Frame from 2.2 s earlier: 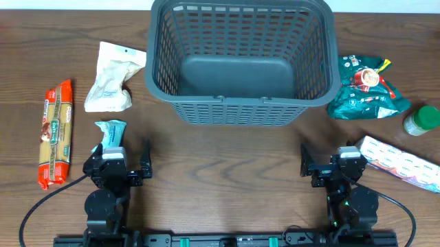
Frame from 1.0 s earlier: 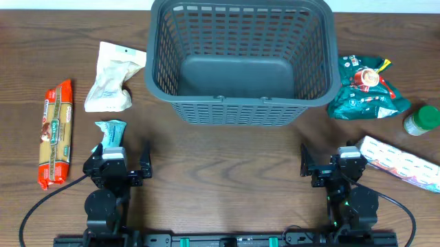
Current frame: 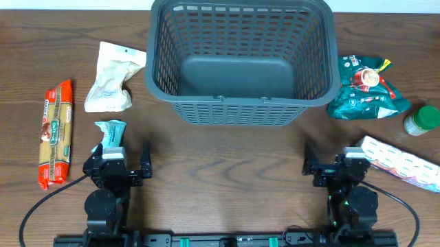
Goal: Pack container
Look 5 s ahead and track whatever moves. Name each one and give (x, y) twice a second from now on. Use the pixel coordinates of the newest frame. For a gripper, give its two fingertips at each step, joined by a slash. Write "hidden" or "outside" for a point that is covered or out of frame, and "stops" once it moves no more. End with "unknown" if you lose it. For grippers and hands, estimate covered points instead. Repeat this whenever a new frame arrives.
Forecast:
robot's right gripper: (312, 145)/(347, 146) (349, 104)/(393, 114) (371, 37)/(425, 44) (417, 71)/outside outside (428, 153)/(419, 186) (417, 147)/(408, 179) (404, 151)/(395, 182) (391, 152)/(385, 182) (384, 158)/(380, 186) (384, 167)/(384, 171)

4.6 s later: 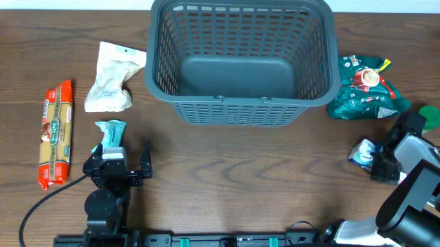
white tissue multipack: (397, 166) (396, 161) (405, 139) (415, 106) (387, 73) (335, 42) (289, 34) (276, 32) (265, 29) (253, 78) (248, 81)
robot's right gripper: (383, 163)/(381, 179) (383, 165)/(384, 170) (388, 141)/(391, 146) (406, 99)/(410, 103) (388, 50)/(394, 52) (324, 19)/(330, 18) (265, 56)/(269, 51) (269, 43)/(273, 38) (270, 60)/(273, 54) (258, 99)/(260, 94) (255, 100)/(256, 96)

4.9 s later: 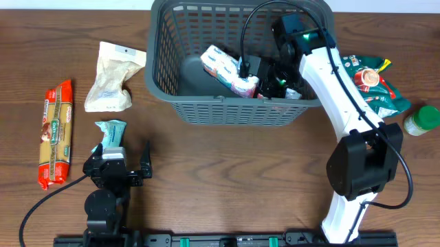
white tissue multipack: (250, 80) (236, 87) (232, 90) stops
robot's right gripper: (255, 100)/(256, 96) (253, 108)/(257, 90) (249, 99)/(256, 80) (265, 33)/(301, 13) (359, 34)/(406, 36) (374, 48)/(417, 54) (354, 62)/(390, 66) (365, 70)/(398, 76) (351, 87)/(380, 89) (342, 85)/(373, 84) (347, 79)/(380, 76)

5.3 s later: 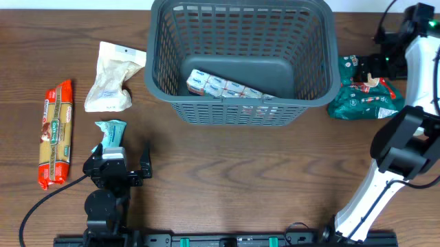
green coffee bag: (366, 89) (366, 89) (366, 89) (365, 90) (363, 87) (363, 87) (368, 83) (393, 56) (412, 39) (377, 35) (339, 32)
robot's right gripper: (360, 79)/(393, 78) (359, 77)/(391, 77) (355, 80)/(387, 81) (346, 92)/(376, 92) (360, 91)/(361, 91) (360, 90)/(361, 90) (368, 87)/(368, 87) (401, 62)/(402, 62) (436, 40)/(437, 40) (380, 32)/(381, 31) (307, 32)/(308, 32)

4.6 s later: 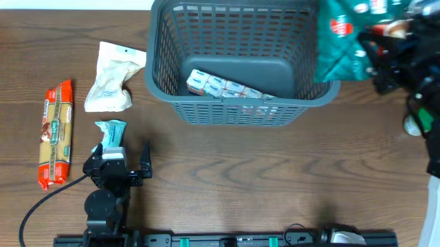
green coffee bag: (368, 34) (331, 32) (295, 29) (282, 37) (275, 47) (266, 53) (267, 71) (267, 75) stops
robot's right gripper: (363, 33)/(363, 32) (298, 28)/(298, 27) (296, 28)/(296, 28) (292, 38)/(292, 38) (284, 51)/(285, 50) (275, 55)/(276, 55) (260, 51)/(291, 44) (280, 40)/(314, 34) (391, 45)/(430, 66) (432, 79)/outside (432, 104)/outside

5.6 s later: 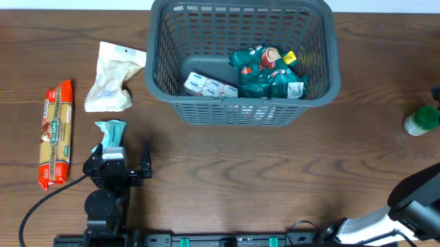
green-lidded jar: (421, 121) (421, 121) (421, 121) (421, 121) (421, 121) (422, 122) (423, 125) (423, 126) (423, 127) (422, 125) (415, 110)
robot's right gripper: outside (438, 117)/outside (434, 96)/outside (439, 98)/outside (422, 109)/(429, 136) (423, 108)/(430, 135) (427, 118)/(431, 145) (428, 123)/(430, 138) (427, 123)/(430, 138) (423, 120)/(427, 135) (415, 103)/(421, 117)

